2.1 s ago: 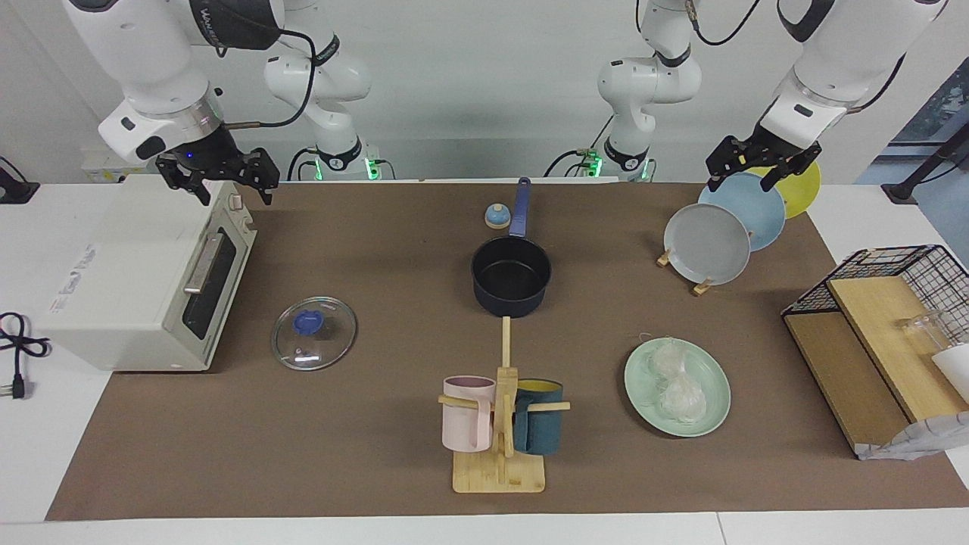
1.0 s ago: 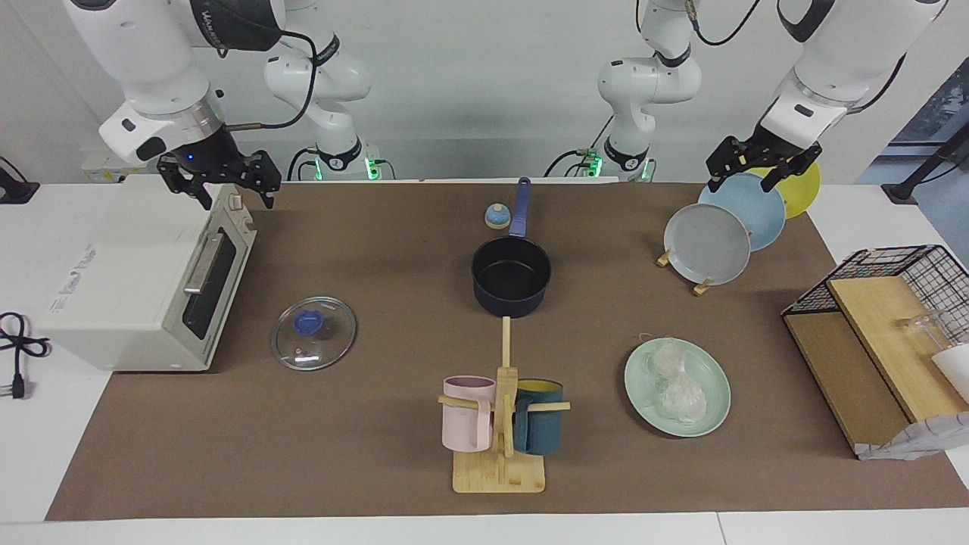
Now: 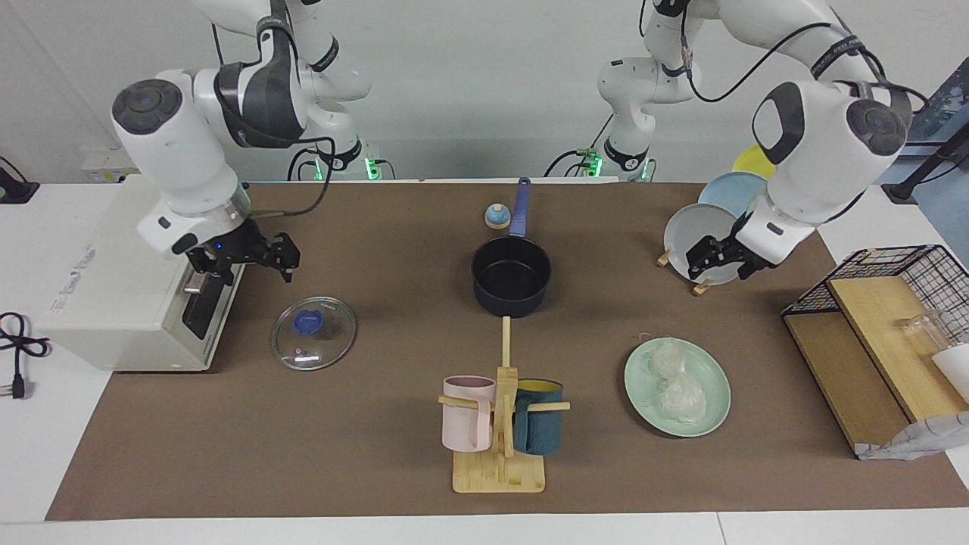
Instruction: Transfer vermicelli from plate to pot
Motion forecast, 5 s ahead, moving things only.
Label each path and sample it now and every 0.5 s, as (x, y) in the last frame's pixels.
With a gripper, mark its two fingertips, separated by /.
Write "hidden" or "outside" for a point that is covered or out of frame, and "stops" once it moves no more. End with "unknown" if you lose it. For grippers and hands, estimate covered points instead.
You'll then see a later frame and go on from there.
white vermicelli bundle: (677, 385) (677, 385) (677, 385) (678, 386) (681, 384) (649, 315) (591, 249) (552, 264) (514, 278) stops
glass lid with blue knob: (313, 333) (313, 333) (313, 333) (313, 333) (312, 333) (308, 333) (303, 316) (303, 283) (303, 250) (364, 251) (428, 254)
robot's left gripper: (692, 289)/(738, 288) (669, 358)/(714, 360) (658, 372)/(702, 377) (663, 374)/(687, 377) (673, 368)/(684, 369) (657, 268)/(668, 268) (541, 216)/(552, 217) (501, 238)/(511, 238) (502, 271)/(511, 272) (503, 275)/(526, 276) (607, 230)/(650, 235)
robot's right gripper: (243, 294)/(296, 290) (281, 324)/(326, 320) (287, 324)/(330, 318) (284, 327)/(327, 318) (283, 328)/(322, 320) (288, 328)/(318, 321) (285, 310)/(318, 302) (262, 245)/(299, 237) (278, 238)/(315, 230) (295, 239)/(332, 231) (413, 245)/(447, 241)

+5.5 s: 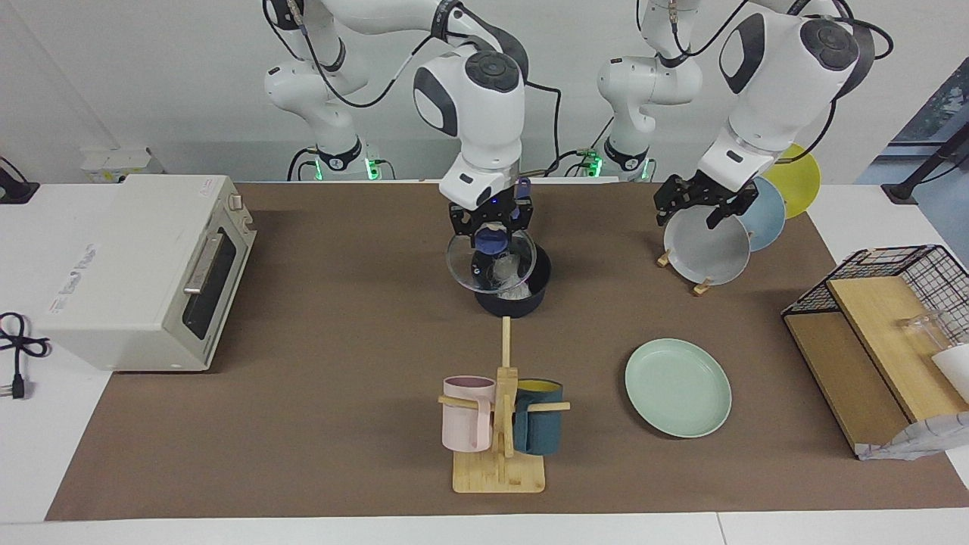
glass lid with blue knob: (492, 257) (507, 266) stops
robot's left gripper: (678, 219)/(727, 219) (698, 199)/(748, 197) (691, 203)/(740, 201) (696, 185)/(746, 183) (701, 188)/(751, 186) stops
robot's right gripper: (488, 248)/(518, 245) (493, 255)/(521, 254) (497, 256)/(525, 254) (498, 256)/(526, 254) (492, 257)/(526, 255) (490, 261)/(532, 259) (431, 262)/(480, 262) (295, 199)/(352, 201) (248, 200)/(304, 203) (234, 199)/(290, 201) (221, 198)/(277, 201)

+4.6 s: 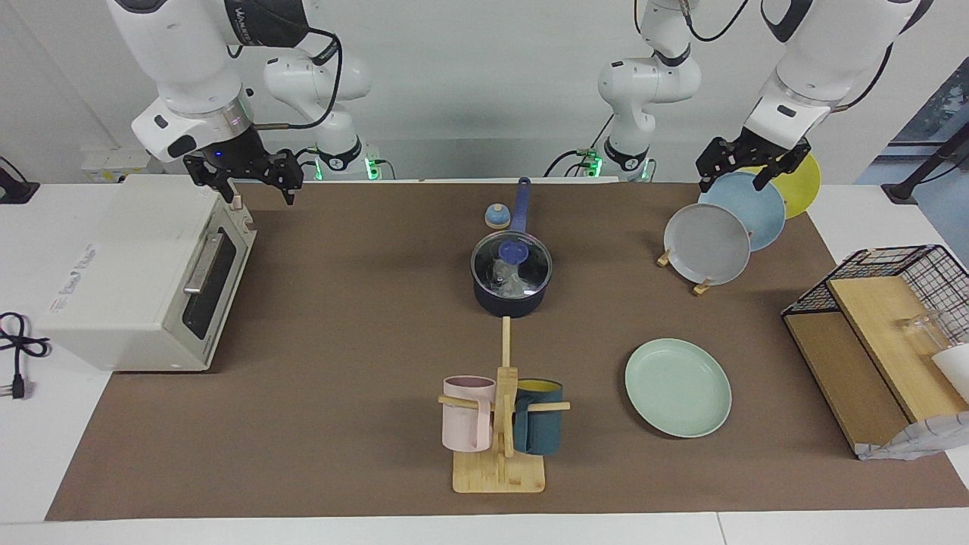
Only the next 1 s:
robot's right gripper: (232, 198)/(288, 200) (219, 199)/(275, 201) (208, 199)/(264, 202)

